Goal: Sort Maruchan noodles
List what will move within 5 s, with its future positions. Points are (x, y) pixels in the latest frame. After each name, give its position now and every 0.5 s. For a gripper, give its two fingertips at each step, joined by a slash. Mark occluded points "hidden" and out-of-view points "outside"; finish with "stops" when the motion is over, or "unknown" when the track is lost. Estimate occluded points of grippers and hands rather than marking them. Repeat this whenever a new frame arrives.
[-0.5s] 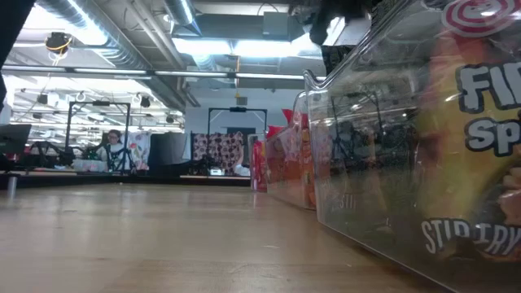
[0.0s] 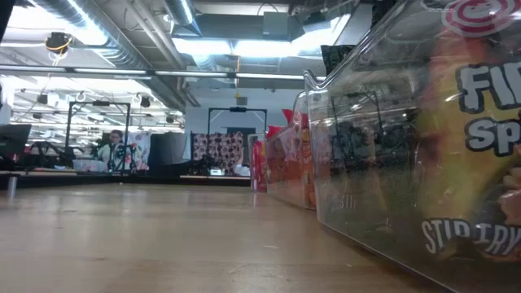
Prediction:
robot's right gripper: outside outside outside outside outside outside outside outside outside outside (466, 0)/(456, 11)

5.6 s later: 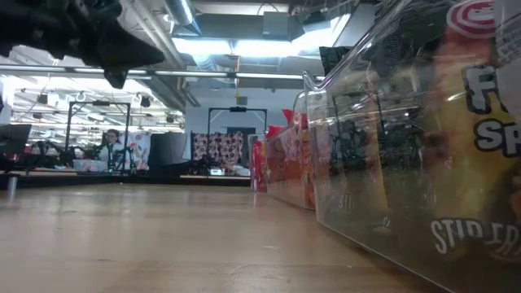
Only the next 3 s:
robot's left gripper: (166, 56)/(166, 55) (152, 76)/(152, 76) (150, 82)/(149, 81) (138, 74)/(138, 73) stops
robot's right gripper: (452, 34)/(452, 34) (477, 15)/(477, 15) (442, 55)/(442, 55) (438, 60)/(438, 60) stops

